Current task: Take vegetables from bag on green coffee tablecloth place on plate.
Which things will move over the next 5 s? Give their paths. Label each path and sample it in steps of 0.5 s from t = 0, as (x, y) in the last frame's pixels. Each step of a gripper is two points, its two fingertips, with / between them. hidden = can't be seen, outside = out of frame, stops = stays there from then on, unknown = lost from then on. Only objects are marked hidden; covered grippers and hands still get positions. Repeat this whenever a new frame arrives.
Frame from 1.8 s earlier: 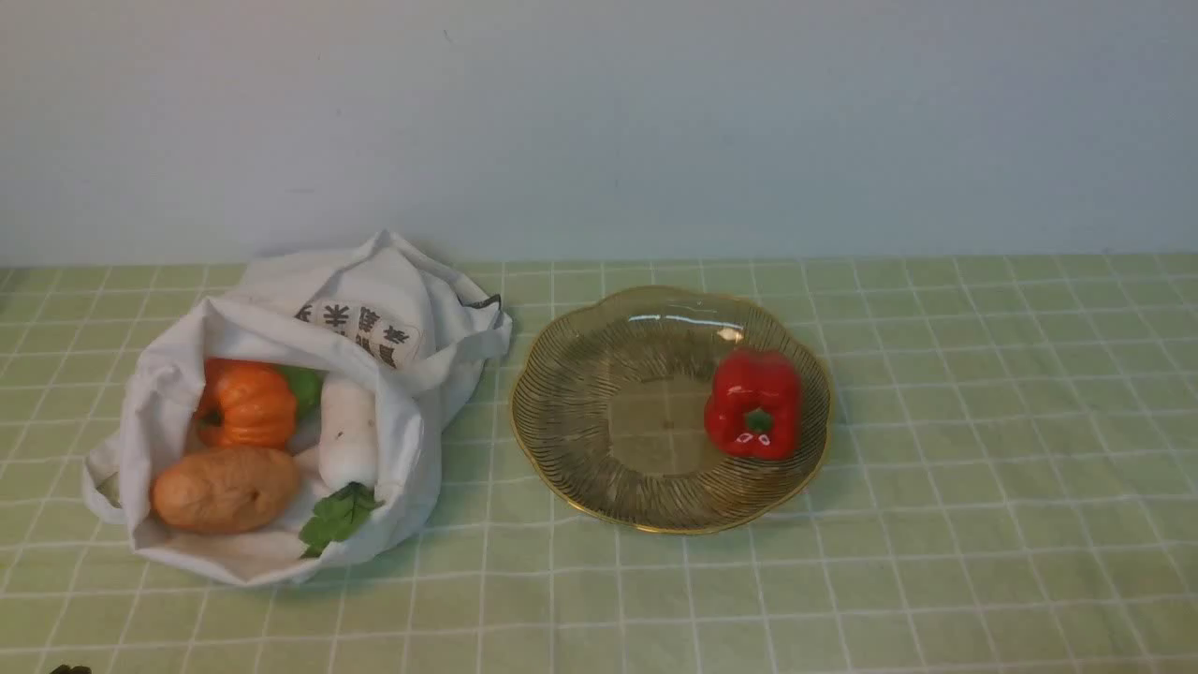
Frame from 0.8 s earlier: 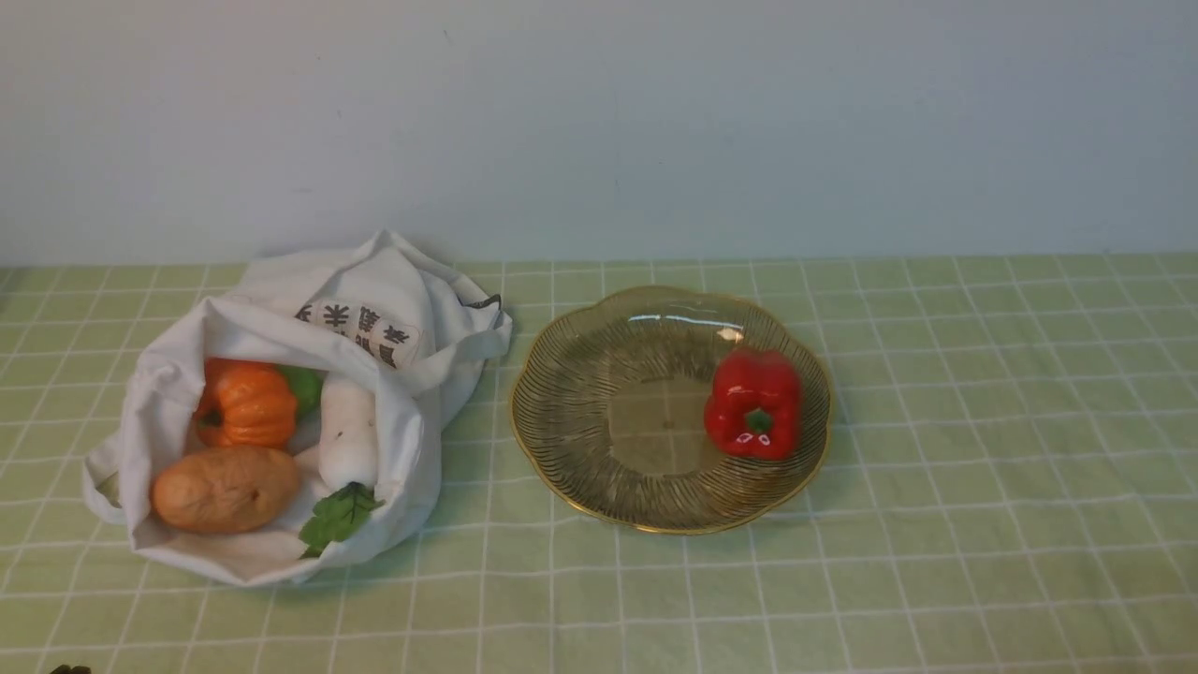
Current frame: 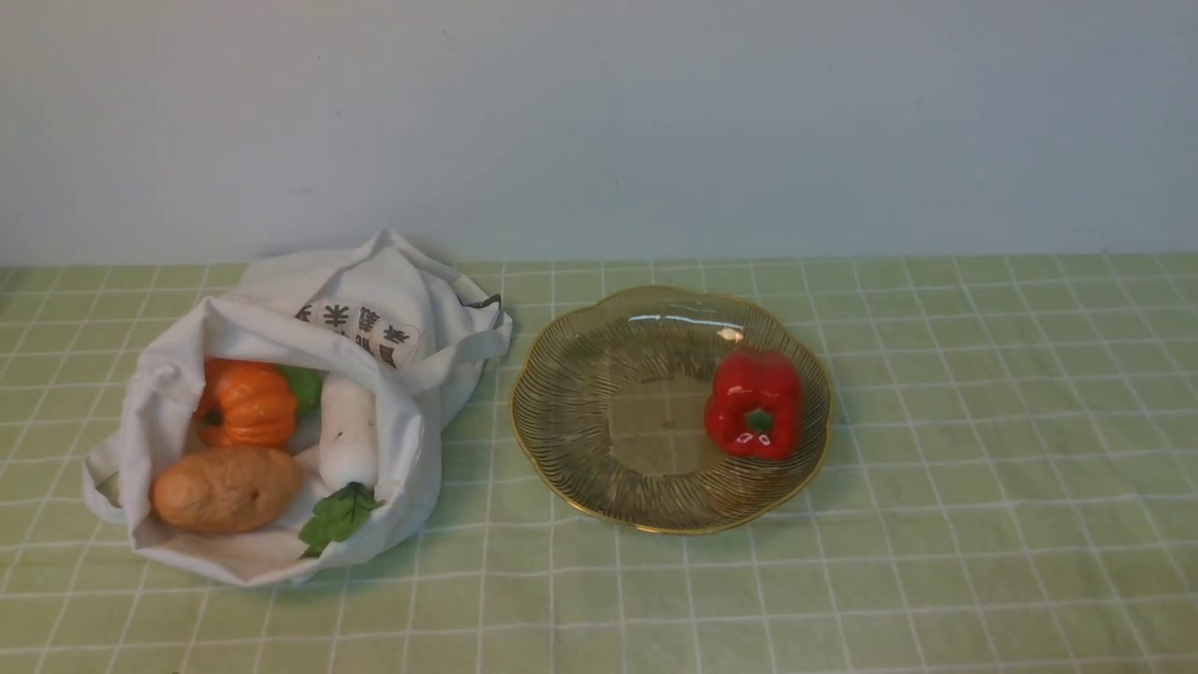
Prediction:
white radish with green leaves: (344, 451) (344, 451) (344, 451) (344, 451) (343, 454) (312, 459) (322, 454) (454, 437) (586, 420) (668, 410) (673, 409)
robot's left gripper: outside (170, 642)/(170, 642) (220, 590)/(222, 590) (313, 482)/(372, 485) (318, 459)/(388, 465) (296, 456)/(363, 462) (216, 478)/(295, 487) (483, 474)/(554, 484) (640, 383)/(701, 392) (644, 388)/(729, 401) (627, 167)/(638, 171)

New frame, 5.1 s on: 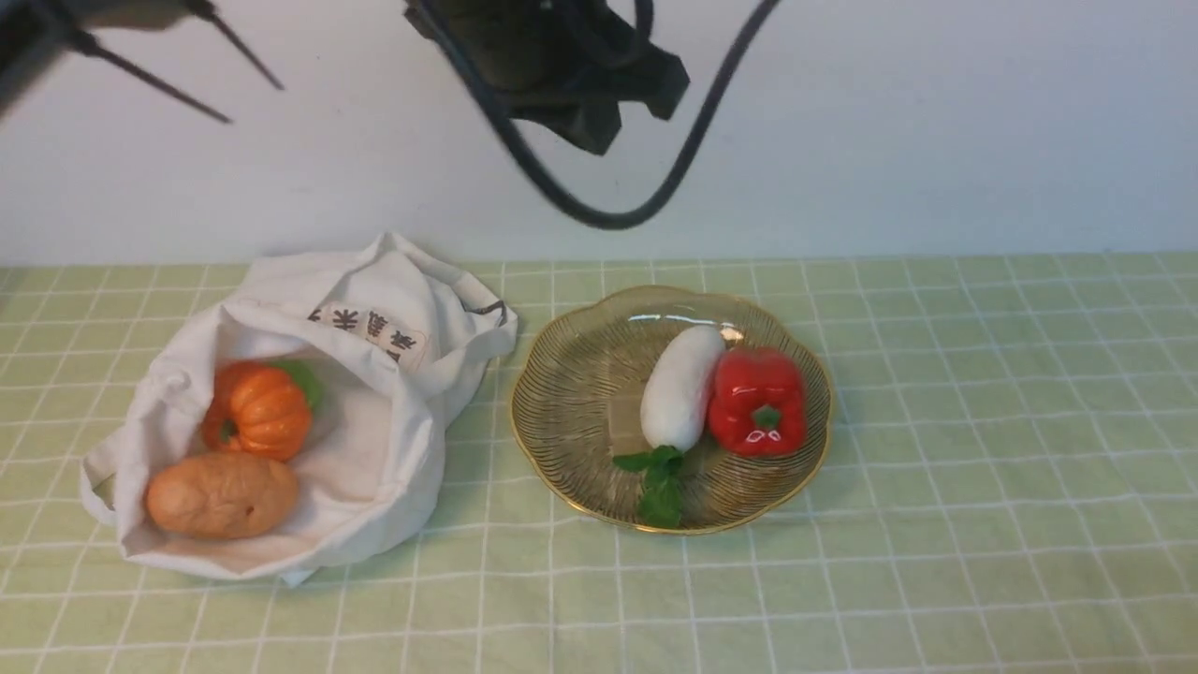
robot's left gripper: (608, 137)/(610, 137) (369, 463)/(369, 463) (398, 550)/(398, 550) (394, 556)/(394, 556) (391, 557)/(391, 557) (177, 564)/(177, 564) outside outside outside stops

